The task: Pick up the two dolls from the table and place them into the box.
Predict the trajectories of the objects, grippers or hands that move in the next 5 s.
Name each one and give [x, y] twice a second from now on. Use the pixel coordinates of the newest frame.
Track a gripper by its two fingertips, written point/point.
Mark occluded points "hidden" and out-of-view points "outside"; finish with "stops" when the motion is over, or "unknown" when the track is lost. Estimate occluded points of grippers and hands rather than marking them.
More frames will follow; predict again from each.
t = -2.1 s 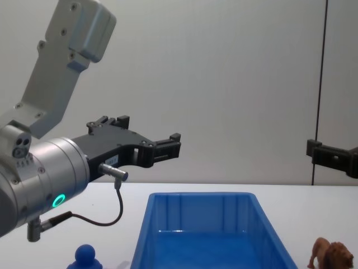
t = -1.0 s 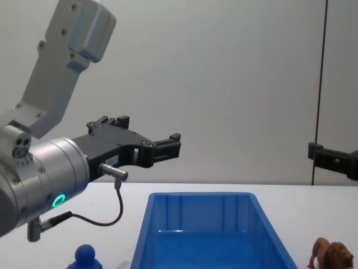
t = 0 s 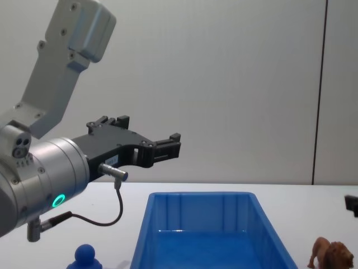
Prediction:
pink toy pig: hidden hidden hidden hidden hidden hidden hidden [292, 190] [217, 253] [206, 268] [208, 268]
robot's right gripper: [346, 203]/outside outside outside outside outside outside [354, 200]/outside [298, 185]/[312, 179] [250, 210]/[272, 197] [241, 212]/[277, 192] [277, 216]/[312, 196]

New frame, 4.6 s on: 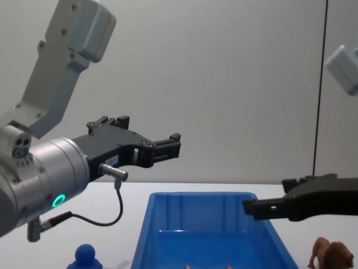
brown toy lion: [332, 257] [332, 257] [332, 257] [332, 257] [331, 251] [325, 218] [303, 182] [248, 229] [226, 258] [218, 263] [218, 263]
robot's right gripper: [247, 210]/[283, 190] [284, 221]/[320, 199] [311, 247]/[345, 223] outside/[349, 256] outside/[341, 264] [322, 234]/[338, 225] [299, 182]/[315, 175] [254, 212]/[272, 202] [228, 233]/[264, 210] [258, 210]/[295, 188] [283, 204]/[317, 183]

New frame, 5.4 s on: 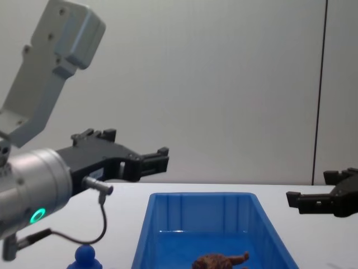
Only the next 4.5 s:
blue toy figure: [85, 260] [85, 260] [85, 260] [85, 260] [85, 260] [86, 260] [91, 243] [117, 200] [168, 199] [228, 233]
robot's left gripper: [111, 133]/[161, 151] [81, 167]/[131, 183] [64, 198]/[111, 213] [58, 224]/[101, 240] [67, 240]/[107, 257] [76, 255]/outside [81, 252]/[101, 261] [109, 199]/[124, 207] [164, 155]/[183, 165] [185, 139]/[216, 155]

